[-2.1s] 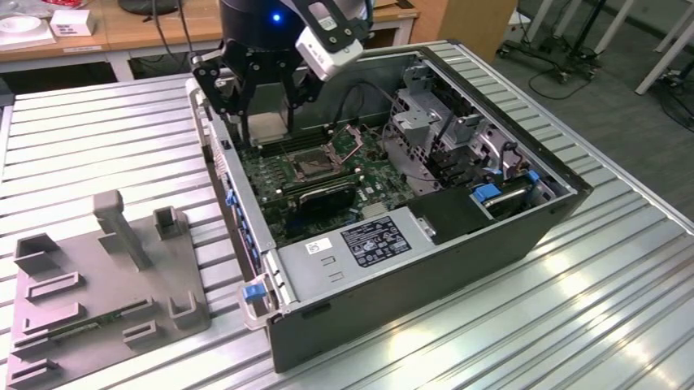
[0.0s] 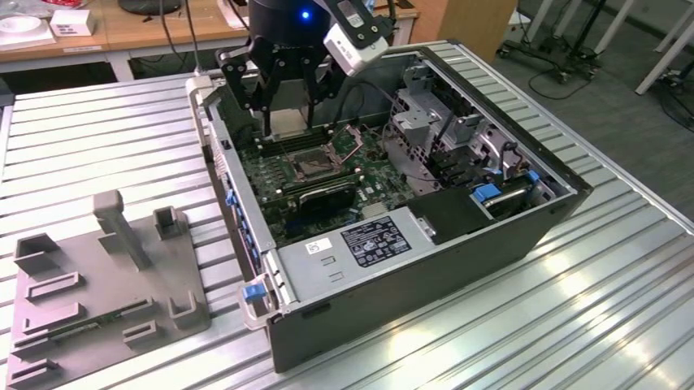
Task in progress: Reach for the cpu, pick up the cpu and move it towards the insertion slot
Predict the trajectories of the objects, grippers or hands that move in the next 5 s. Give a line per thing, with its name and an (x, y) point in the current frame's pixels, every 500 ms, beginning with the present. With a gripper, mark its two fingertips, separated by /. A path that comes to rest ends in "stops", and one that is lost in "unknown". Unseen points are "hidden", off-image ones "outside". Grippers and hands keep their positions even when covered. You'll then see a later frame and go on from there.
silver square CPU: (287, 122) (292, 121) (297, 120) (302, 119) (304, 117) (306, 113) (309, 110) (309, 106) (308, 102) (308, 98) (308, 95)
gripper: (304, 126)/(269, 132) (308, 125)/(273, 131) (312, 124)/(278, 130) (317, 123)/(283, 129) (322, 122)/(289, 127) (324, 118)/(291, 124) (324, 114)/(291, 119) (323, 109)/(291, 114) (322, 105)/(290, 110) (322, 102)/(290, 106) (321, 98)/(290, 103)

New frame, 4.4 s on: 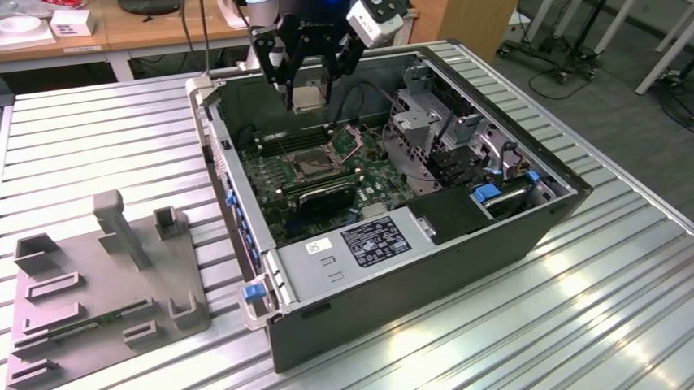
silver square CPU: (308, 99) (308, 95) (307, 92) (307, 91) (307, 90) (307, 90) (307, 89) (306, 86) (306, 82) (309, 79) (312, 77)
gripper: (322, 102)/(290, 107) (321, 99)/(290, 103) (321, 96)/(290, 100) (321, 94)/(290, 98) (321, 94)/(290, 98) (321, 94)/(290, 98) (321, 93)/(290, 97) (318, 89)/(287, 93) (321, 85)/(291, 89) (323, 82)/(294, 86) (325, 81)/(296, 85)

